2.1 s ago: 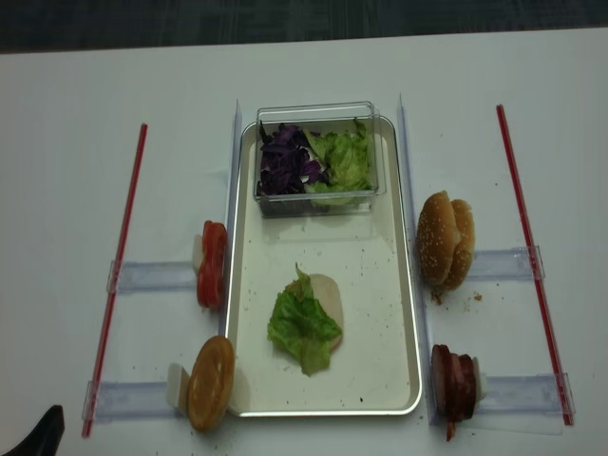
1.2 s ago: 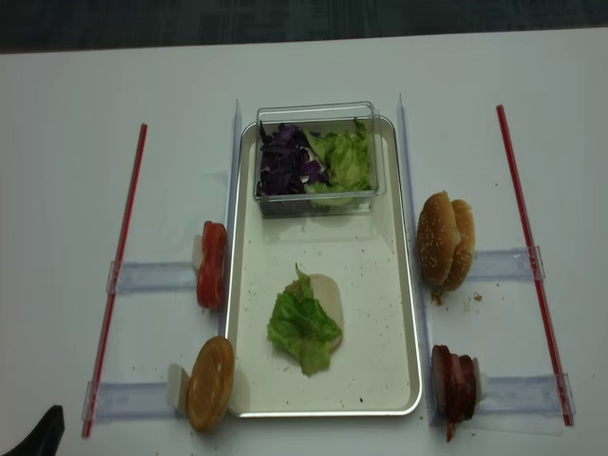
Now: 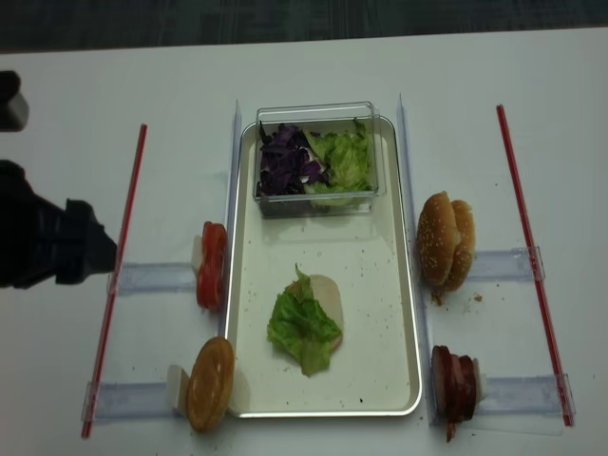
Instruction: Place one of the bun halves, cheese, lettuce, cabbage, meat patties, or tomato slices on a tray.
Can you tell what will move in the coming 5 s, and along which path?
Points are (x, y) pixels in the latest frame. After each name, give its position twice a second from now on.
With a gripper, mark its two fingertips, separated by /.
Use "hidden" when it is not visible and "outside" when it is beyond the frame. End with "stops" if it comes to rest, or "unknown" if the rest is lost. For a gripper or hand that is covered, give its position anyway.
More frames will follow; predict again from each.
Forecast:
black robot gripper: (114, 261)/(46, 268) (139, 241)/(81, 244) (150, 241)/(98, 245) (156, 240)/(106, 243) (187, 254)/(136, 253) (217, 268)/(166, 264) (238, 273)/(187, 269) (243, 268)/(194, 266) (241, 271)/(202, 269) stops

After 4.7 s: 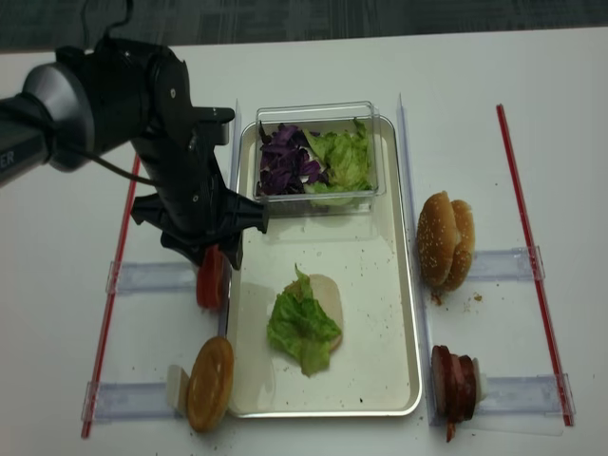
overlapping red tomato slices: (217, 265) (216, 265) (216, 266) (215, 266) (215, 266) (215, 259) (216, 252) (223, 226) (237, 198) (272, 192) (306, 186)
black robot gripper: (237, 269)/(201, 266) (239, 271)/(204, 267) (240, 272)/(206, 268) (233, 271)/(210, 267) (222, 269)/(215, 267) (221, 262)/(214, 260) (221, 254)/(214, 253) (228, 228)/(221, 226) (242, 199)/(235, 198) (276, 192)/(270, 192) (310, 184)/(305, 187)

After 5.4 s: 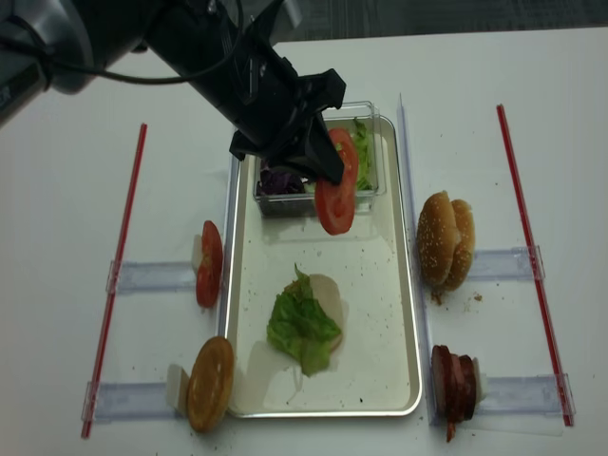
overlapping red tomato slices: (336, 181) (344, 185) (342, 227) (320, 264) (320, 293) (318, 283) (308, 272) (312, 285) (314, 303) (314, 306) (314, 309)
black robot gripper: (340, 178)/(335, 182) (347, 182)/(343, 187) (345, 224)/(341, 230) (323, 261)/(319, 267) (321, 290)/(317, 297) (318, 282)/(313, 290) (308, 270)/(304, 278) (312, 282)/(308, 289) (314, 297)/(309, 305) (314, 300)/(310, 308) (314, 304)/(310, 311)

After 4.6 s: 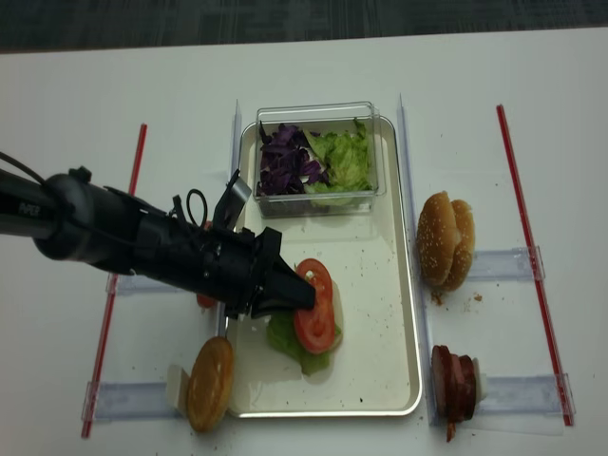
overlapping red tomato slices: (314, 306) (314, 310) (315, 309) (316, 308) (315, 308) (311, 307) (309, 306) (308, 306) (307, 307) (304, 305) (300, 301)
green lettuce leaf: (303, 323) (303, 323) (303, 323) (303, 323) (303, 323) (300, 322) (299, 322) (299, 322) (299, 322) (296, 320) (293, 316)
black robot gripper: (314, 300)/(310, 308) (314, 305)/(310, 313) (315, 304)/(310, 312) (316, 303)/(310, 311) (316, 300)/(309, 311) (316, 293)/(304, 312) (315, 289)/(301, 313) (316, 289)/(301, 313) (315, 289)/(300, 314) (313, 288)/(297, 311) (311, 285)/(293, 306)

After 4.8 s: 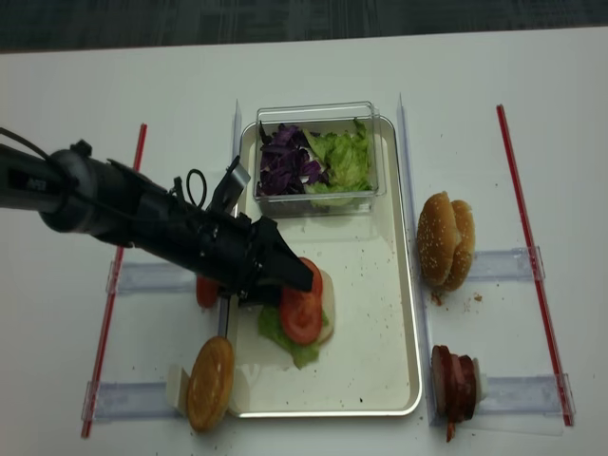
overlapping red tomato slices: (301, 301) (299, 300) (297, 299) (314, 298) stops
pale bun half: (305, 307) (304, 305) (303, 303) (318, 307) stops
black robot gripper: (312, 285)/(294, 306) (311, 284)/(292, 306) (311, 283)/(290, 306) (332, 279)/(307, 297) (333, 281)/(306, 299) (327, 269)/(296, 283) (320, 256)/(285, 267) (304, 227)/(263, 231) (277, 178)/(226, 172) (243, 157)/(191, 144) (206, 148)/(154, 135)

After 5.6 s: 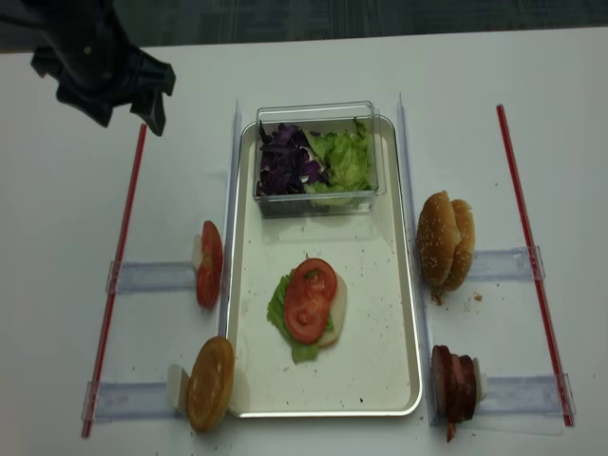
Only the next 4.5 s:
black robot gripper: (160, 135)/(105, 126) (141, 133)/(86, 127) (149, 127)/(95, 123) (126, 137)/(67, 130) (111, 232)/(38, 229) (90, 318)/(12, 310) (89, 369)/(13, 351) (89, 420)/(15, 390) (84, 424)/(9, 394) (79, 426)/(3, 398)

